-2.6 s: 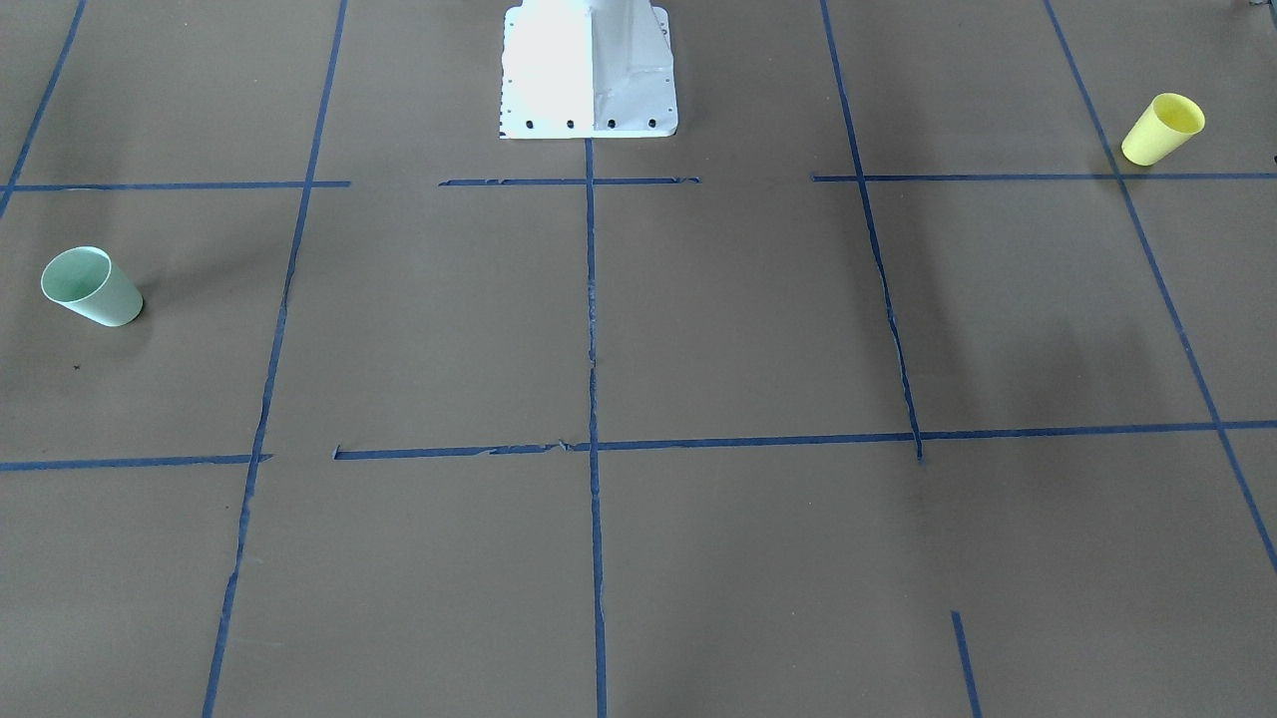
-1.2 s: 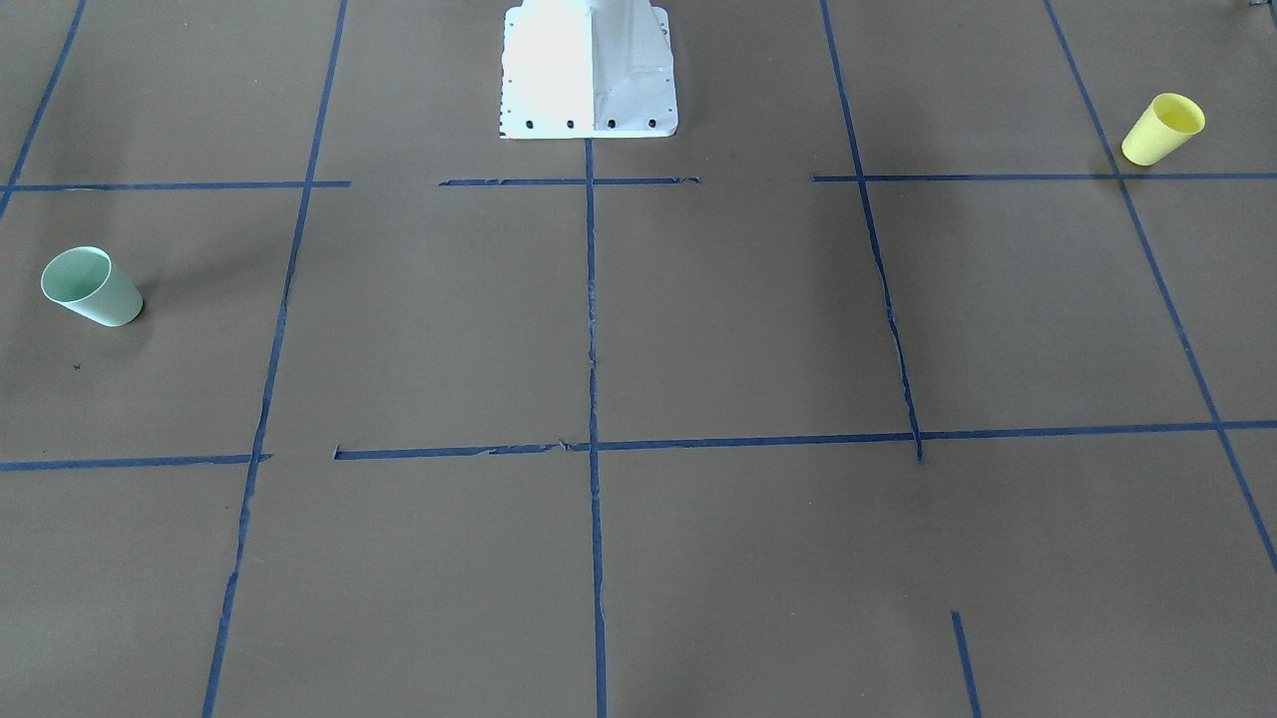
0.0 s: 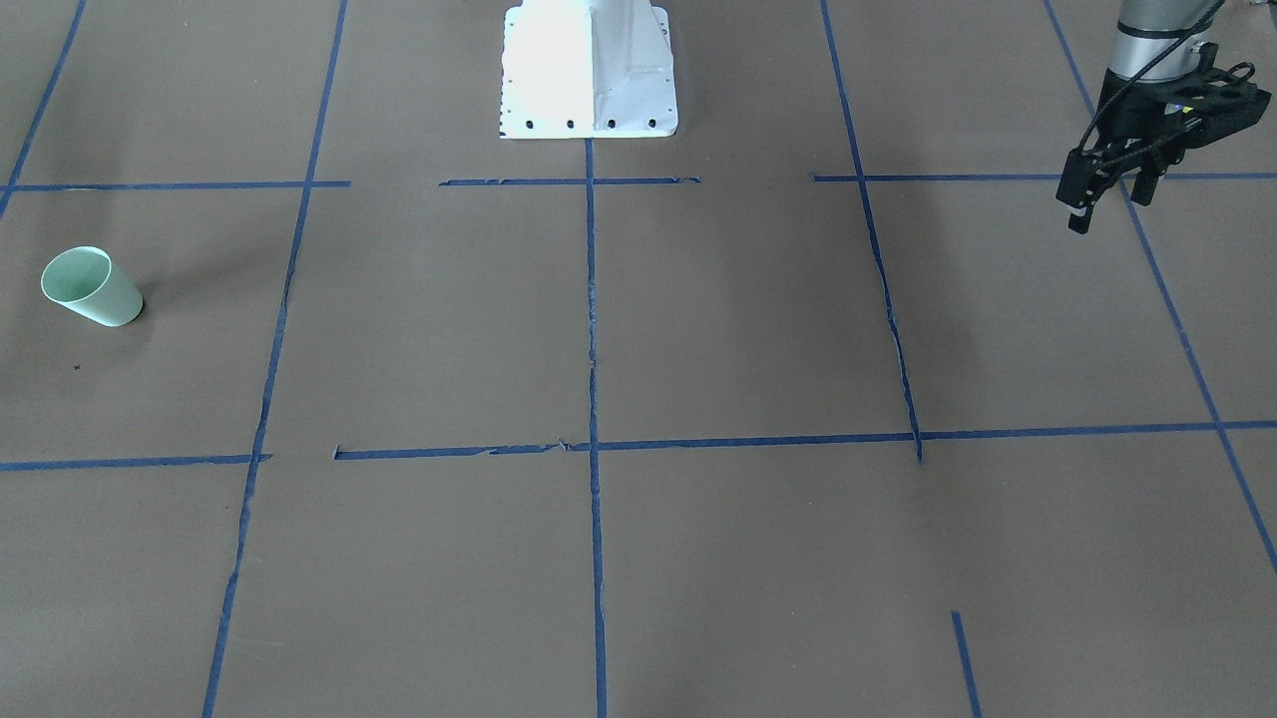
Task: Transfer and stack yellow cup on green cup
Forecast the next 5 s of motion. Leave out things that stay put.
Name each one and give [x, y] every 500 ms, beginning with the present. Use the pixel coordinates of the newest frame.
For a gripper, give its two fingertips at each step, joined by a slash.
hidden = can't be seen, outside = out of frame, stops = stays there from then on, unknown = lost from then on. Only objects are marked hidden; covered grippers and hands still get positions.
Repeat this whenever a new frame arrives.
yellow cup: hidden [1163, 130] [1163, 130] [1163, 130] [1163, 130] [1163, 130] [1163, 130] [1167, 130] [1172, 128] [1202, 138] [1239, 151]
robot's left gripper: [1138, 206]/[1080, 232] [1126, 183]/[1096, 230] [1132, 134]/[1131, 185] [1100, 92]/[1114, 137] [1128, 101]/[1143, 145] [1142, 111]/[1155, 155] [1154, 114]/[1167, 158] [1167, 115]/[1179, 158] [1175, 118]/[1186, 159] [1185, 123]/[1193, 156] [1232, 125]/[1236, 160]

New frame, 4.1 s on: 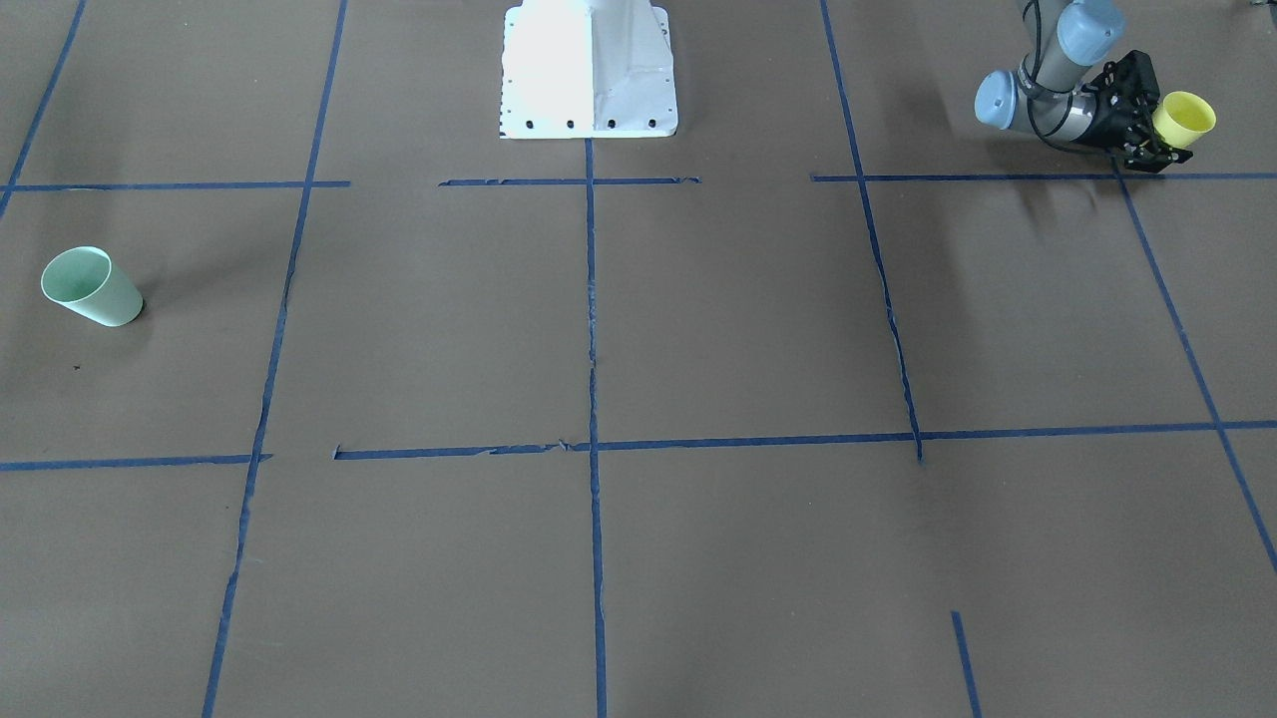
yellow cup: [1173, 128] [1210, 141] [1247, 154] [1275, 164] hidden hidden hidden [1200, 413] [1045, 423] [890, 432] [788, 404]
robot's left gripper: [1177, 120]/[1187, 158] [1191, 122]/[1199, 155] [1244, 131]/[1249, 166] outside outside outside outside outside [1210, 515]/[1148, 500] [945, 496]/[877, 492] [735, 410]/[670, 411]

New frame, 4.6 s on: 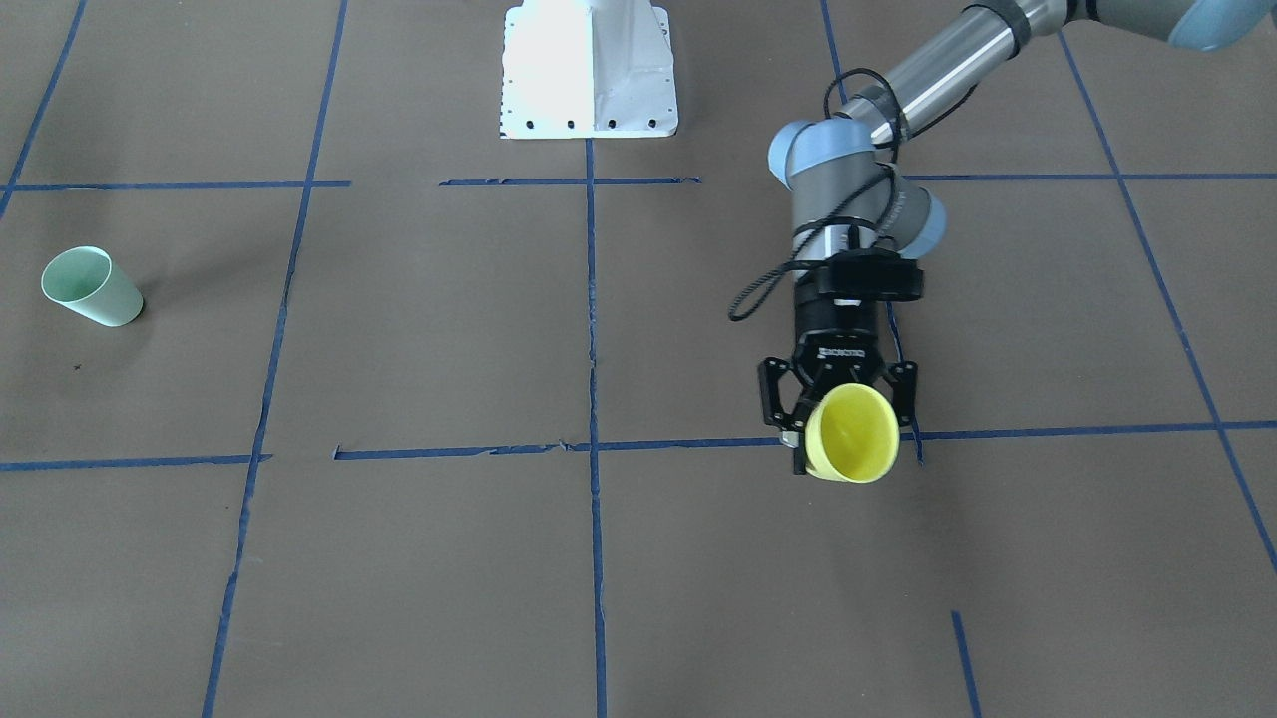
yellow cup: [850, 435] [767, 393] [683, 351] [600, 309] [589, 302] stops
robot's left gripper: [880, 477]/[812, 476] [699, 387]/[634, 387] [641, 352]/[575, 352] [628, 347]/[564, 346] stops
robot's right gripper: outside outside [121, 304]/[34, 317] [304, 285]/[208, 296] [492, 318]/[389, 321] [572, 312]/[472, 314] [592, 313]/[499, 314] [595, 315]/[510, 316] [569, 316]/[546, 317] stops

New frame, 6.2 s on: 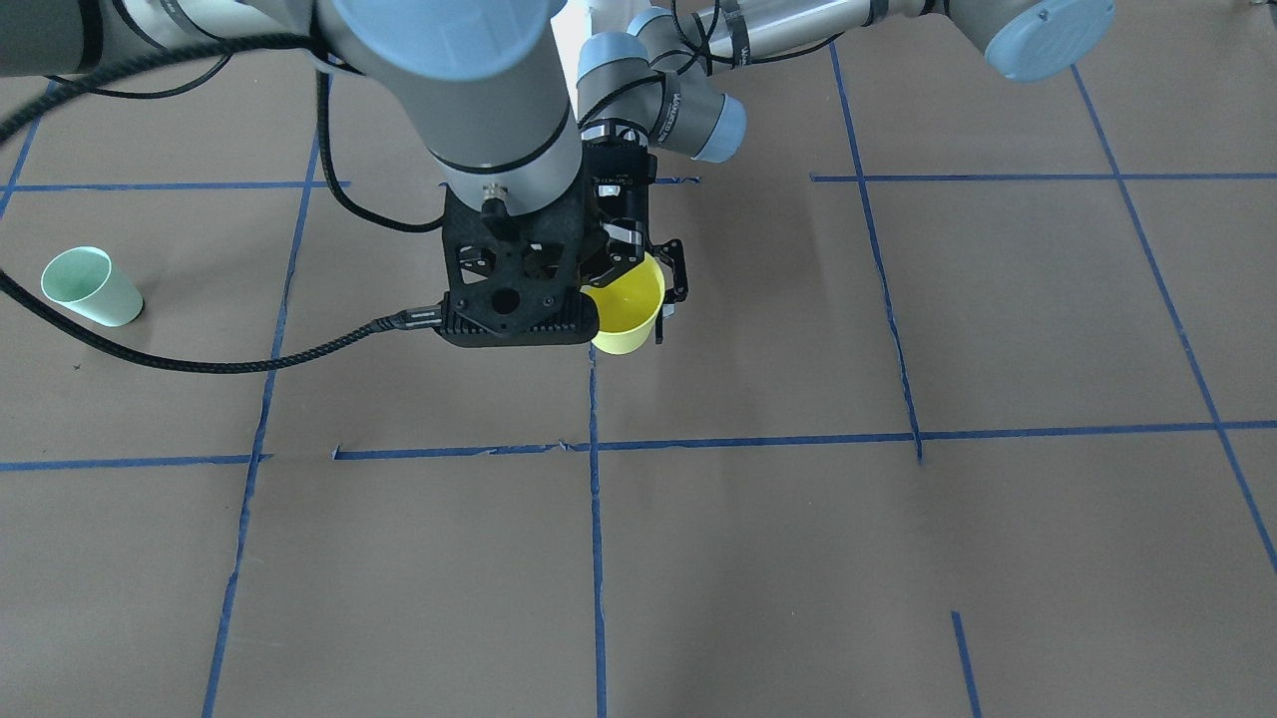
yellow cup: [620, 303] [565, 297] [432, 310] [277, 299] [101, 238] [61, 243] [44, 248] [47, 252] [50, 255] [53, 258] [71, 271]
robot's left gripper: [656, 342]/[572, 342] [671, 345]/[588, 346] [741, 390]/[648, 389] [898, 470]/[800, 470] [973, 408]/[881, 409] [986, 332]/[896, 334] [980, 319]/[890, 320] [977, 316]/[888, 318] [975, 316]/[886, 317] [974, 315]/[884, 316] [978, 310]/[889, 306]
robot's right gripper: [579, 306]/[576, 306] [529, 315]/[526, 315] [363, 339]/[360, 339] [179, 287]/[176, 287] [44, 237]/[41, 238] [2, 245]/outside outside [9, 257]/[7, 258] [20, 258]/[18, 258] [30, 256]/[10, 261] [6, 239]/outside

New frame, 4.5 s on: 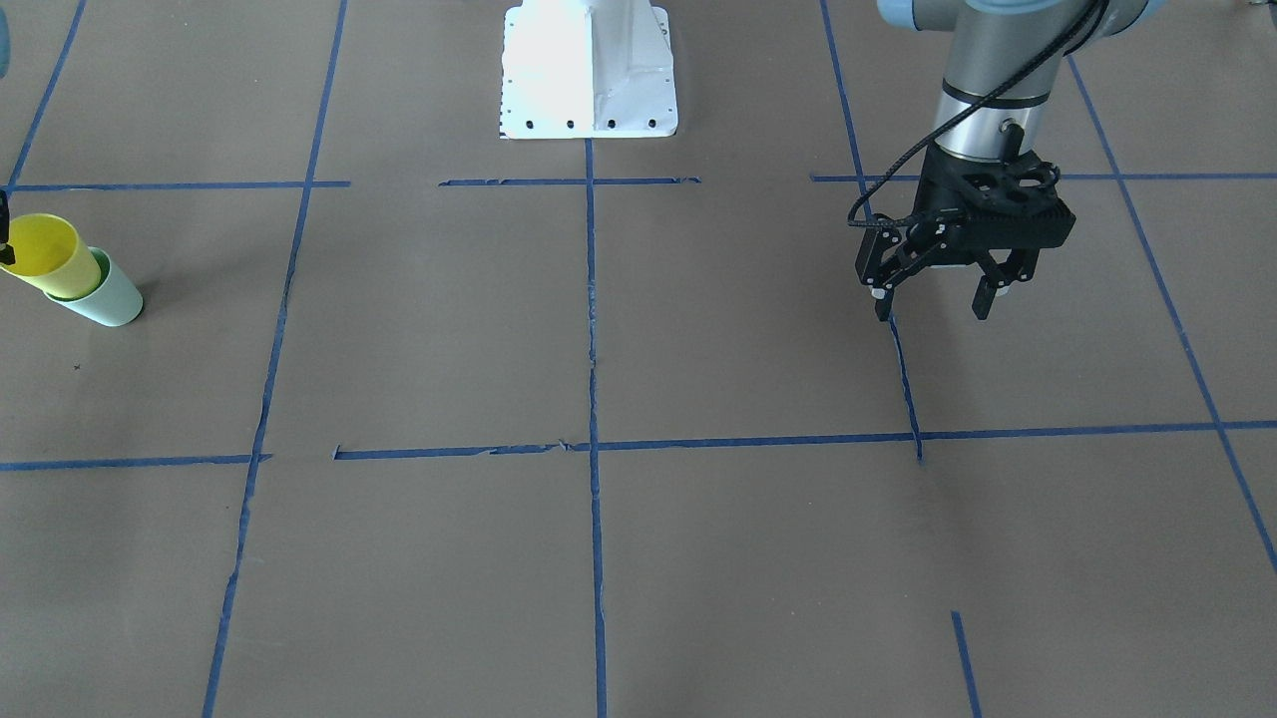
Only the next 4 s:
yellow cup: [52, 257] [69, 270] [82, 279] stops
robot's left gripper: [974, 315]/[885, 316] [973, 310]/[885, 307] [1094, 307]/[1003, 291] [1271, 249]/[1184, 230] outside/[1255, 205] outside stops
robot's right gripper: [26, 257]/[14, 260] [15, 240]/outside outside outside stops

